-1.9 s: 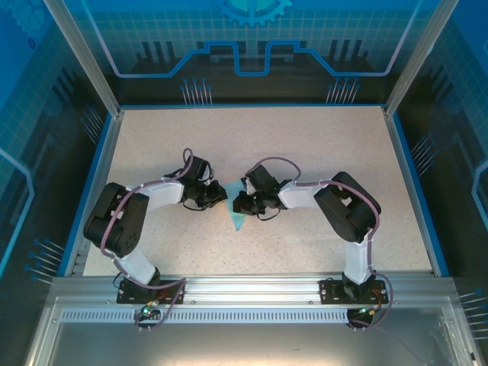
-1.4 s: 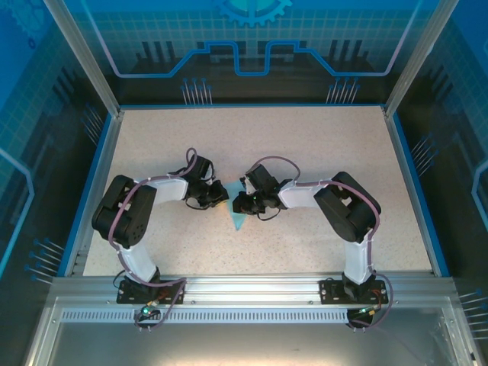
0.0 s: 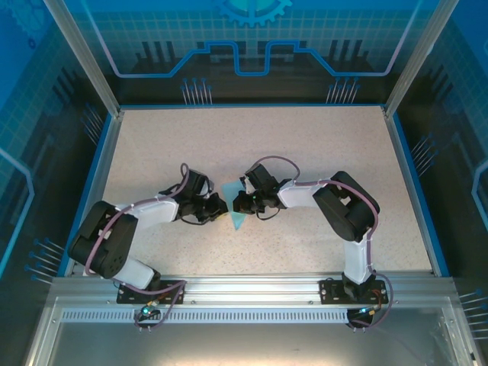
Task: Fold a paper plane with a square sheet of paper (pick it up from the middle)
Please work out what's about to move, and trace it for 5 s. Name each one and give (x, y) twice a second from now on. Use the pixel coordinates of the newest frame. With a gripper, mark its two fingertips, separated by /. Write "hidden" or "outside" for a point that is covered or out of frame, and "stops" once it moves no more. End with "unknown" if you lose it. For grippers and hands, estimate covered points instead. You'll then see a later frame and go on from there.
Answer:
robot's left gripper: (226, 213)/(227, 212) (237, 221)/(238, 220) (236, 225)/(237, 225) stops

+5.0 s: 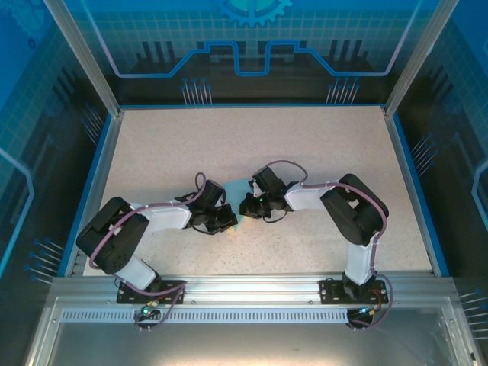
robot's right gripper: (241, 214)/(241, 214) (240, 213)/(241, 213) (241, 213)/(241, 213) (241, 213)/(241, 213) (241, 213)/(241, 213) (241, 213)/(241, 214) (240, 213)/(240, 213) (239, 213)/(240, 213) (242, 203)/(243, 204) (239, 215)/(239, 215) (245, 203)/(245, 203)

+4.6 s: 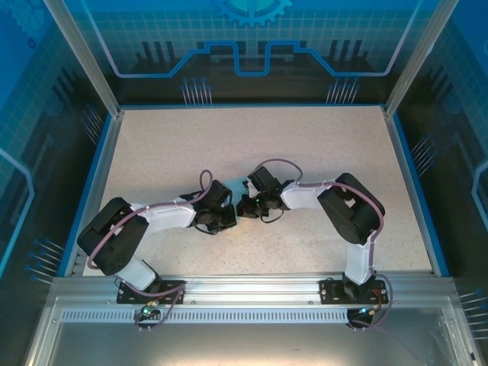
robot's left gripper: (232, 225)/(232, 225) (234, 223)/(234, 223) (234, 223)/(234, 223) (235, 213)/(237, 212) (234, 211)/(235, 210) (231, 212)/(232, 212) (235, 214)/(237, 214) (232, 219)/(232, 219) (232, 219)/(232, 219) (229, 223)/(229, 223) (224, 231)/(225, 231)
robot's right gripper: (239, 214)/(239, 214) (246, 201)/(246, 201) (256, 182)/(257, 182) (253, 198)/(256, 199) (244, 208)/(246, 208) (239, 207)/(240, 207) (238, 207)/(239, 207) (238, 206)/(238, 207) (234, 207)/(234, 207) stops

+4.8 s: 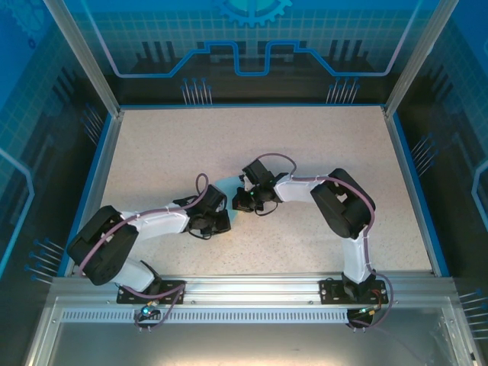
light blue folded paper: (231, 197) (231, 197) (231, 197) (231, 197) (233, 198) (244, 201) (255, 205) stops
robot's left gripper: (225, 229)/(226, 229) (232, 218)/(232, 217) (232, 220)/(232, 220) (231, 222)/(231, 222) (228, 227)/(228, 227) (228, 224)/(229, 224) (242, 224)/(243, 224) (247, 226)/(247, 226) stops
robot's right gripper: (235, 209)/(235, 209) (234, 209)/(234, 209) (234, 208)/(234, 208) (234, 208)/(234, 208) (234, 208)/(234, 208) (250, 212)/(250, 212) (254, 217)/(254, 217) (252, 214)/(252, 214) (255, 219)/(255, 219) (257, 218)/(258, 218) (274, 203)/(276, 204)

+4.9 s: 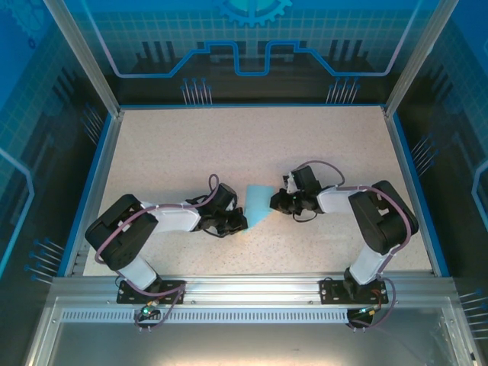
robot's left gripper: (245, 228)/(245, 228) (242, 220)/(250, 217) (243, 209)/(253, 207) (239, 212)/(247, 212) (236, 214)/(243, 214) (236, 215)/(241, 214) (236, 215)/(241, 214) (236, 215)/(241, 214) (236, 215)/(241, 214) (235, 214)/(240, 213) (225, 208)/(243, 207)
robot's right gripper: (271, 206)/(272, 206) (279, 188)/(293, 192) (279, 199)/(299, 204) (268, 208)/(288, 214) (259, 207)/(277, 215) (259, 208)/(273, 216) (258, 208)/(271, 216) (256, 205)/(268, 213) (255, 204)/(263, 210) (256, 213)/(258, 214) (266, 212)/(266, 212)

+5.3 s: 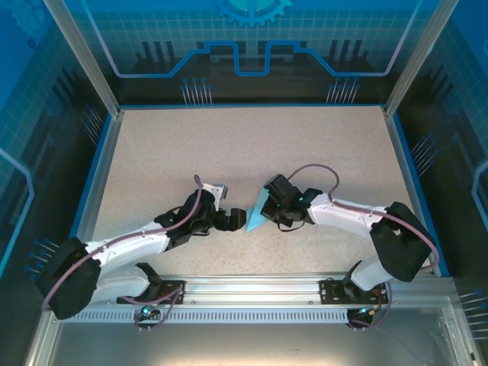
robot's left gripper: (222, 211)/(244, 214) (223, 210)/(243, 217) (236, 218)/(248, 228) (242, 214)/(250, 222) (245, 216)/(247, 218) (246, 219)/(248, 220) (249, 221)/(250, 221) (249, 224)/(250, 224) (248, 224)/(250, 224) (242, 218)/(250, 217) (233, 216)/(243, 214)
robot's right gripper: (268, 214)/(268, 214) (256, 208)/(256, 208) (253, 208)/(253, 208) (253, 208)/(253, 208) (256, 200)/(268, 208) (264, 201)/(275, 205) (259, 206)/(265, 208) (258, 205)/(263, 207) (257, 208)/(264, 210) (255, 207)/(264, 209) (252, 206)/(264, 208)

